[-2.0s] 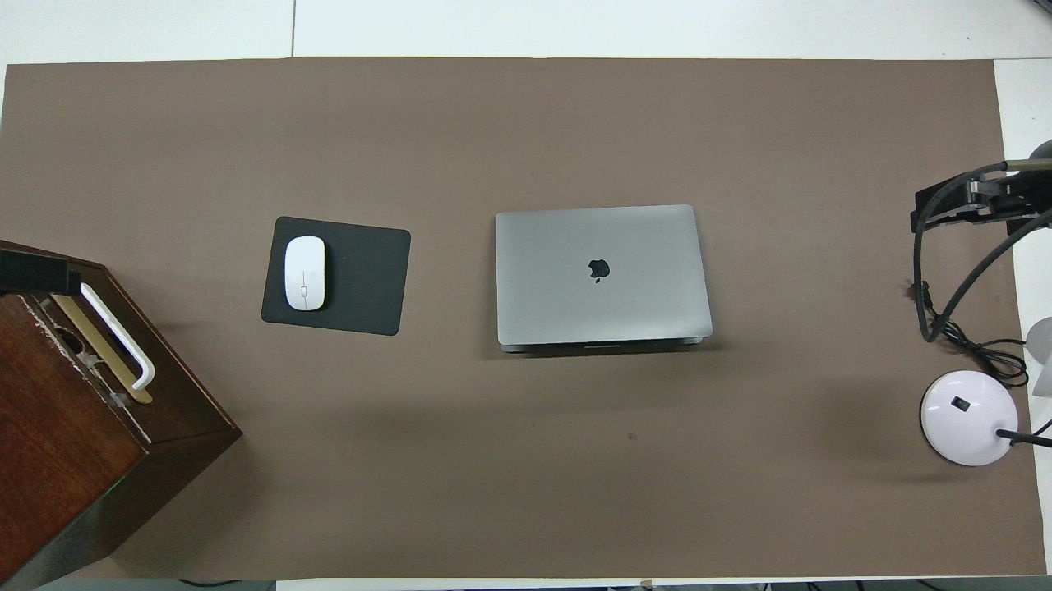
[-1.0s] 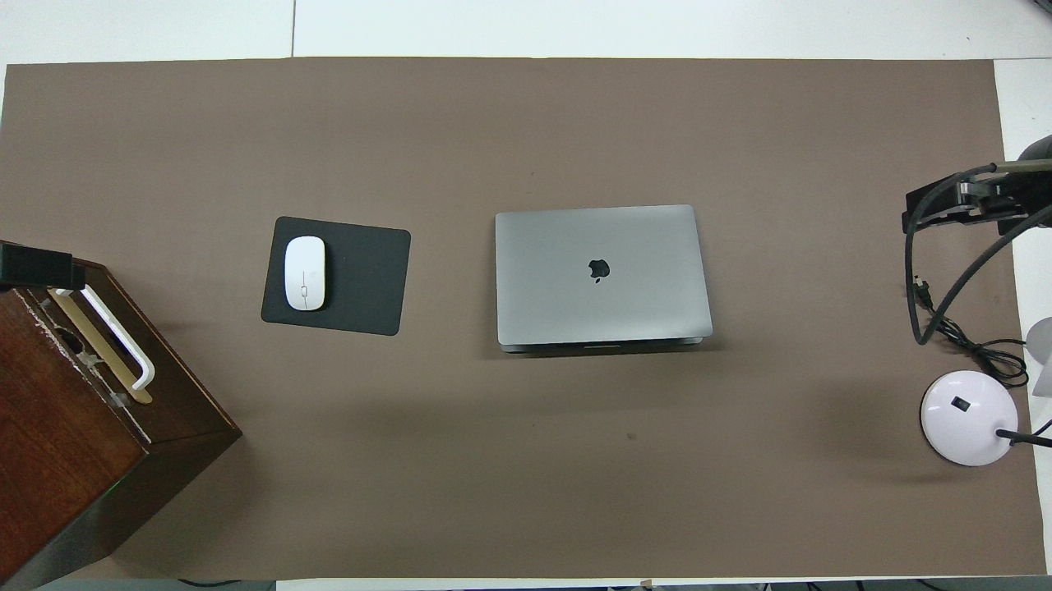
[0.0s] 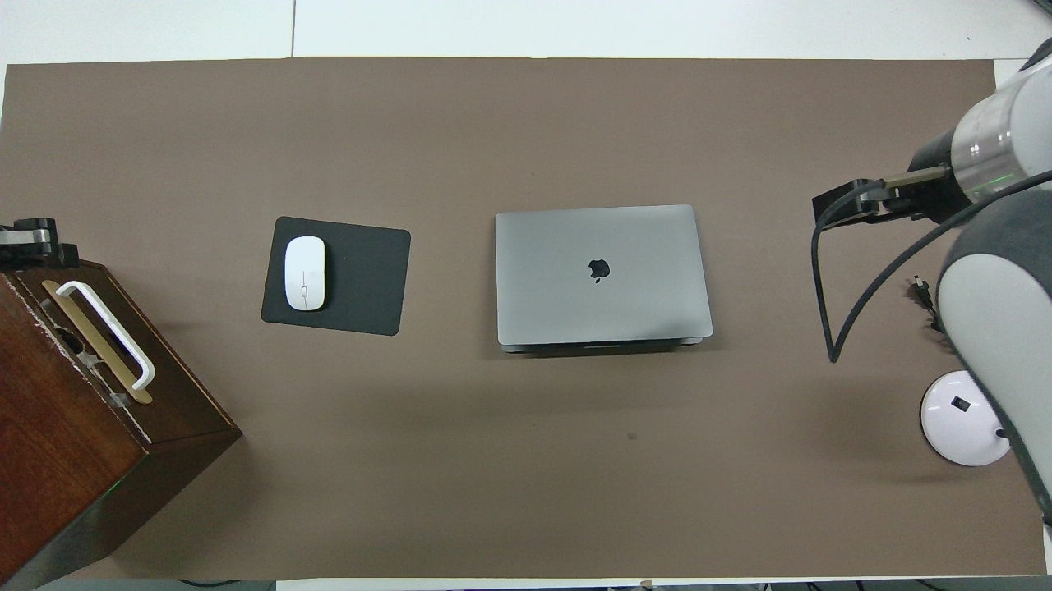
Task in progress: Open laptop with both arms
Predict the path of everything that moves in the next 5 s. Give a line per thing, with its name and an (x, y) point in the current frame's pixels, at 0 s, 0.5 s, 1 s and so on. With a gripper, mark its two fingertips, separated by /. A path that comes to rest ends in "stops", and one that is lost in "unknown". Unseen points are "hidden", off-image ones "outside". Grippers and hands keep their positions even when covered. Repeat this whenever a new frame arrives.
robot's left gripper: (64, 254)/(63, 254) (98, 236)/(97, 236) (234, 284)/(233, 284) (327, 325)/(326, 325) (395, 353)/(394, 352) (445, 362)/(444, 362) (478, 370)/(477, 370) (486, 374)/(485, 374) (494, 382)/(494, 381) (511, 381)/(511, 381) (523, 380)/(522, 380)
robot's right gripper: (910, 210)/(822, 220) (843, 219)/(762, 236) (803, 234)/(728, 261) (762, 253)/(695, 288) (738, 272)/(677, 307) (716, 291)/(658, 327) (698, 310)/(641, 346) (683, 324)/(628, 359) (675, 329)/(622, 362) (666, 332)/(614, 365) (660, 329)/(609, 363)

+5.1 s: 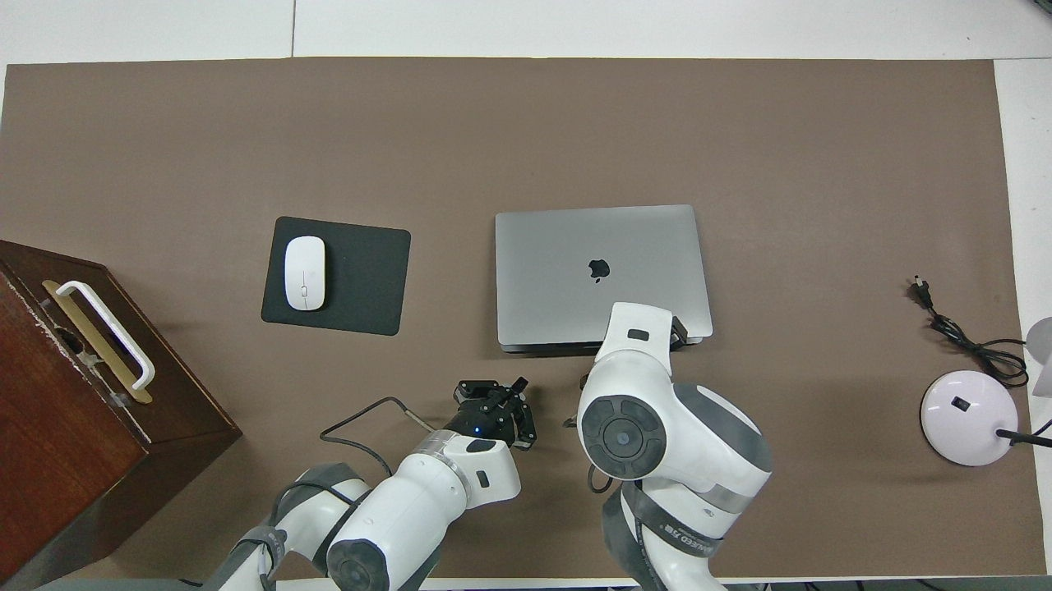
robot's left gripper: (524, 379)/(523, 379) (527, 372)/(527, 372) (529, 364)/(529, 364) (524, 352)/(523, 352) (523, 350)/(522, 349) (521, 345)/(521, 345) (522, 338)/(522, 338) (521, 336)/(521, 336) (518, 330)/(518, 329) stops
robot's right gripper: (659, 330)/(609, 363) (658, 324)/(609, 359) (656, 319)/(607, 355) (656, 315)/(609, 352) (656, 314)/(609, 351) (656, 314)/(609, 351) (656, 314)/(609, 351) (656, 314)/(609, 351) (655, 309)/(608, 346) stops

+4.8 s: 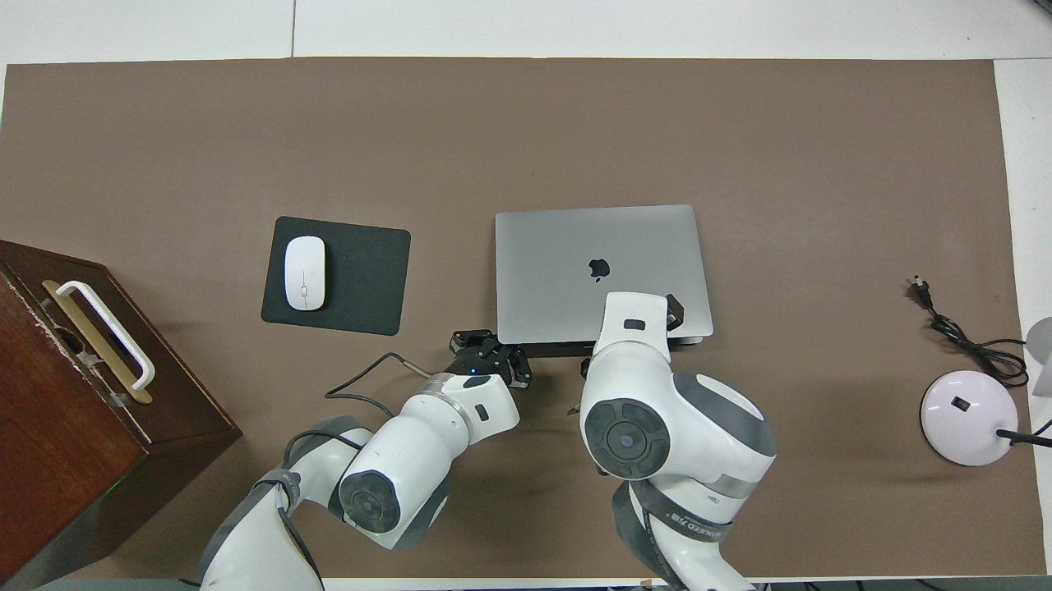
silver laptop: (602, 277) (602, 277) (603, 277) (603, 277) (603, 277) (603, 275) (603, 272) (603, 264) (603, 256) stops
robot's right gripper: (655, 306)/(608, 343) (654, 298)/(608, 336) (667, 256)/(620, 299) (672, 238)/(624, 283) (691, 202)/(643, 254) (701, 169)/(655, 226) (722, 131)/(674, 193) (710, 126)/(665, 185) (714, 106)/(667, 166) (710, 101)/(663, 160) (709, 116)/(658, 174)

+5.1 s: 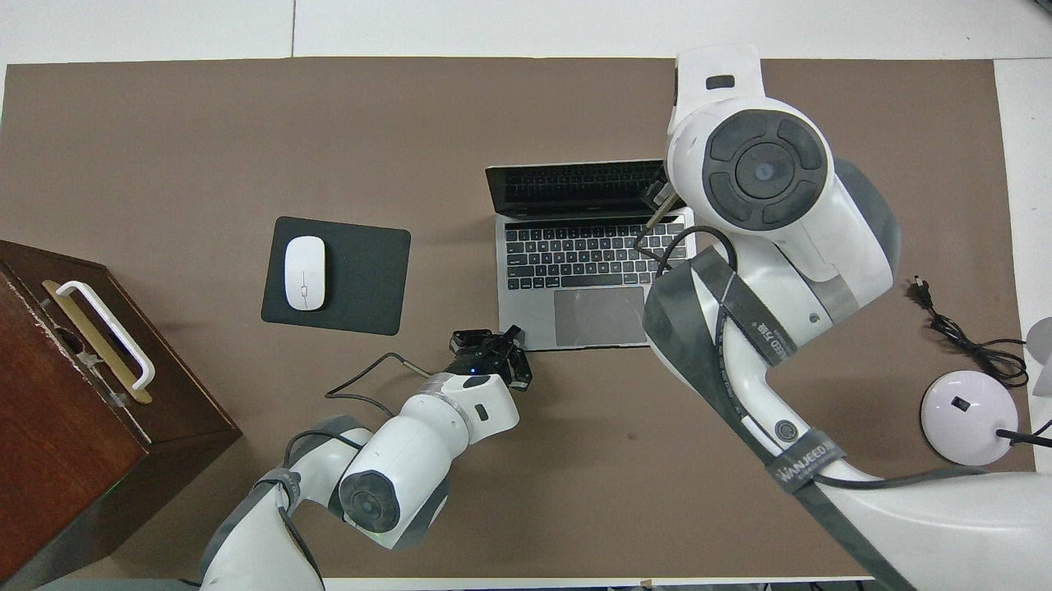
robot's left gripper: (516, 327)/(515, 327) (504, 311)/(503, 311) (507, 295)/(507, 295) (487, 299)/(487, 299) (438, 296)/(437, 296) (344, 284)/(343, 284) (193, 284)/(175, 281) (116, 277)/(15, 270) (91, 270)/outside (97, 278)/outside (84, 285)/outside
robot's right gripper: (717, 117)/(664, 176) (753, 160)/(689, 214) (840, 214)/(761, 257) (862, 255)/(777, 280) (964, 256)/(877, 260) (959, 257)/(871, 263) (943, 264)/(855, 271) (948, 263)/(860, 270) (961, 263)/(872, 268) stops

